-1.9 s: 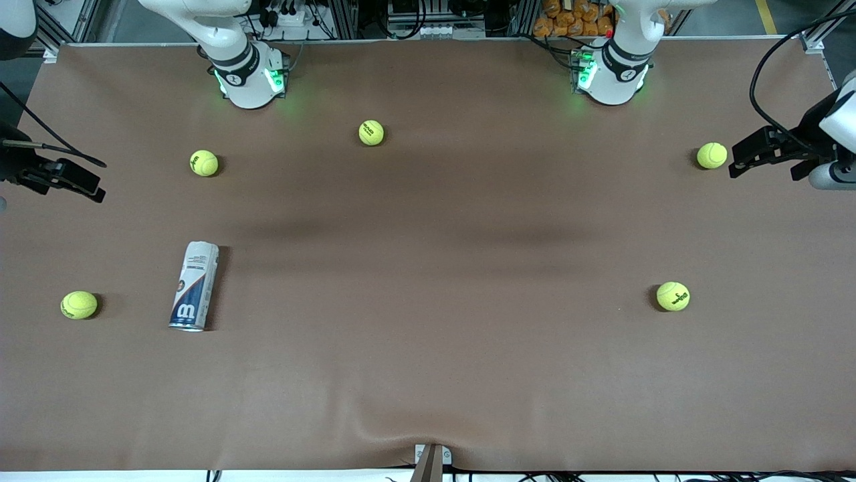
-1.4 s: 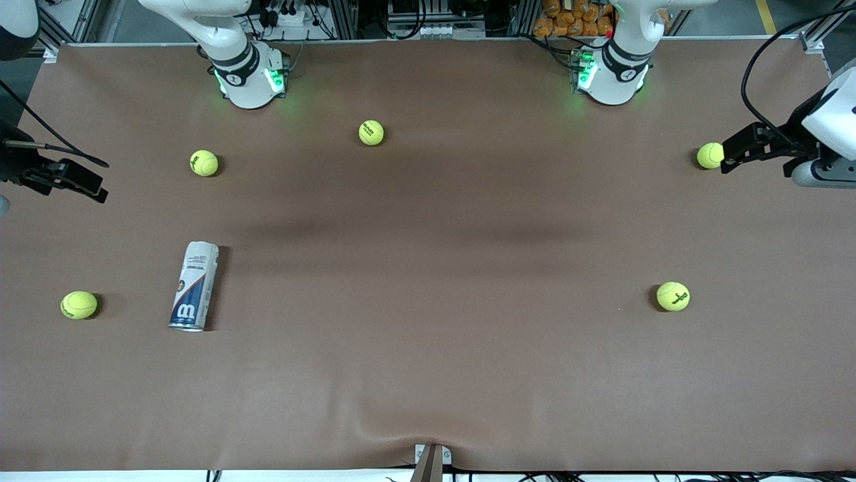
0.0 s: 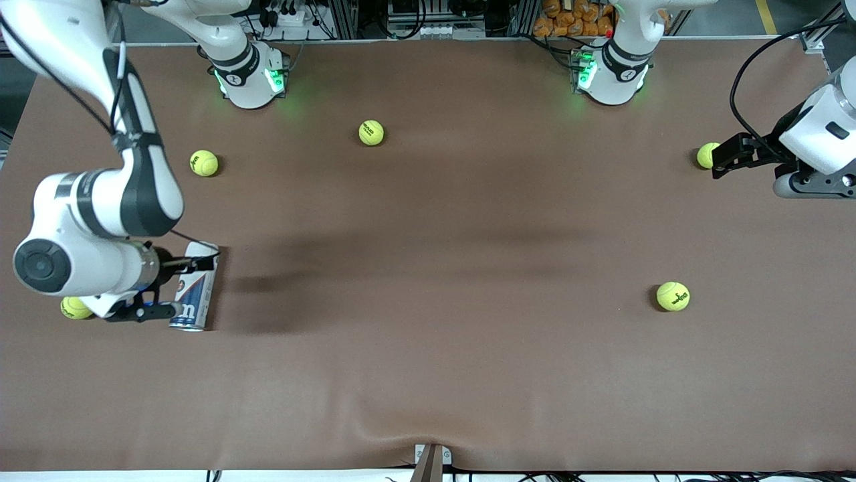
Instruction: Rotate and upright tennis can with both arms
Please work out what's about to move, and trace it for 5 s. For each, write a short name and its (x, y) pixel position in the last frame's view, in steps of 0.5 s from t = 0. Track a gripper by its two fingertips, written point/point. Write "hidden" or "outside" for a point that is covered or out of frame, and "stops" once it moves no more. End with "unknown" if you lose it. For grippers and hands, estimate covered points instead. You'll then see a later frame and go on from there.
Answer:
white and blue tennis can: (194, 287) (194, 287) (194, 287) (191, 287) (191, 287) (187, 292) (214, 294) (293, 289) (372, 284) (404, 287) (410, 293)
robot's right gripper: (167, 268)/(208, 266) (166, 282)/(203, 280) (170, 282)/(204, 281) (177, 285)/(210, 285) (179, 285)/(210, 285) (185, 288)/(206, 289) (192, 300)/(215, 294) (289, 310)/(309, 292) (380, 302)/(393, 279) (403, 299)/(408, 274) (406, 310)/(410, 280)

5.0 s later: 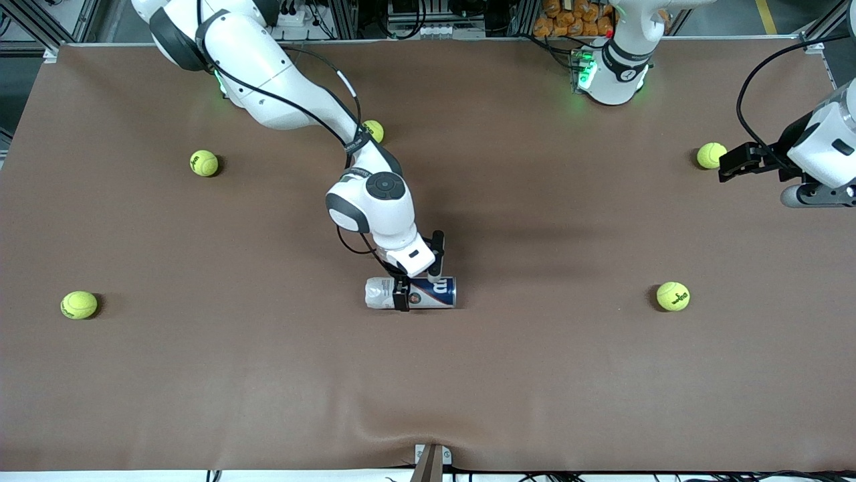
white and blue tennis can: (411, 293) (411, 314) (411, 336) (411, 338) (411, 329) (411, 318) (411, 310) (411, 312) (411, 315) stops
robot's left gripper: (723, 178)/(778, 176) (713, 178)/(765, 177) (649, 214)/(687, 217) (582, 279)/(604, 274) (521, 317)/(539, 307) (494, 322)/(505, 317) (466, 313)/(474, 311) (460, 319)/(466, 317) (458, 327)/(464, 325) (449, 324)/(454, 322) (445, 322)/(449, 320)
robot's right gripper: (406, 310)/(410, 280) (412, 320)/(417, 289) (387, 322)/(402, 289) (322, 334)/(353, 304) (267, 329)/(308, 309) (161, 286)/(208, 276) (93, 240)/(148, 236) (56, 192)/(109, 194) (51, 160)/(104, 166) (35, 166)/(91, 167) (33, 169)/(89, 169)

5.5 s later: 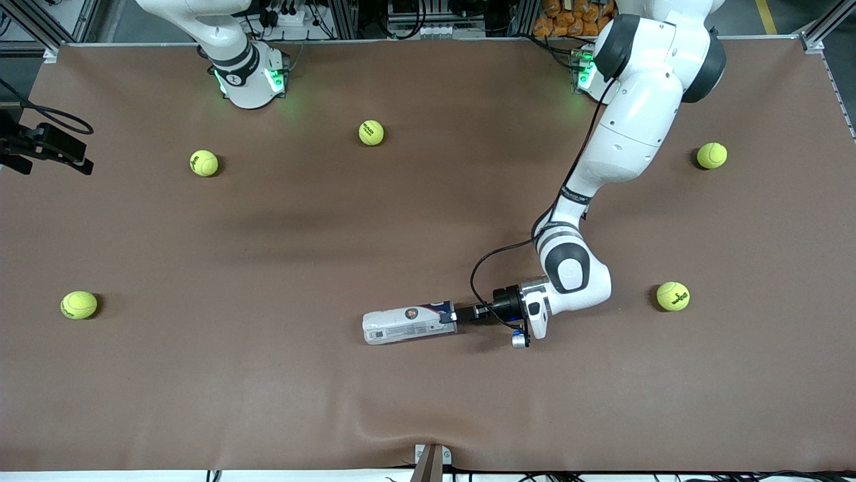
white and blue tennis can: (409, 323) (413, 325) (413, 320) (402, 292) (403, 275) (411, 260) (420, 246) (428, 243) stops
robot's left gripper: (441, 320)/(442, 320) (445, 330)/(445, 330) (445, 323)/(445, 322) (416, 294)/(417, 293) (410, 270)/(411, 269) (404, 252)/(406, 252) (411, 232)/(413, 232) (411, 231)/(413, 231) (399, 231)/(428, 231) (400, 229)/(445, 227) (502, 224)/(552, 211)

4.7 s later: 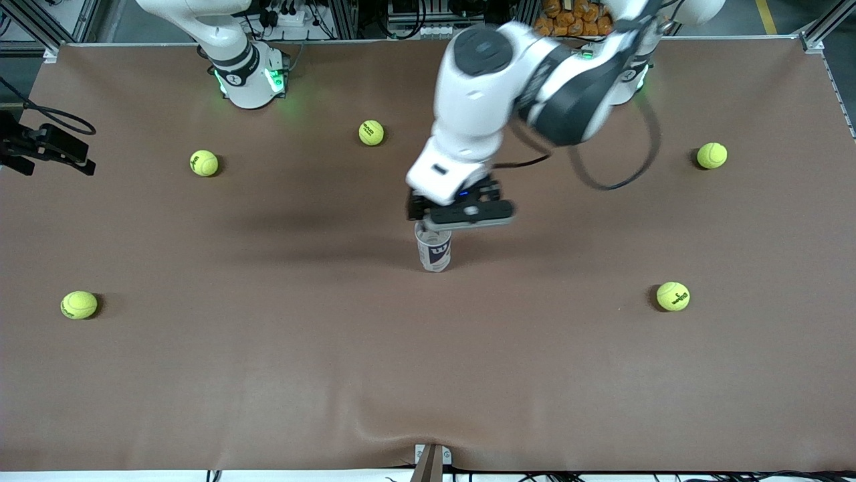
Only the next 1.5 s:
robot's left gripper: (425, 228)/(473, 223) (564, 219)/(614, 201) (710, 200)/(769, 188) (738, 183)/(796, 176)

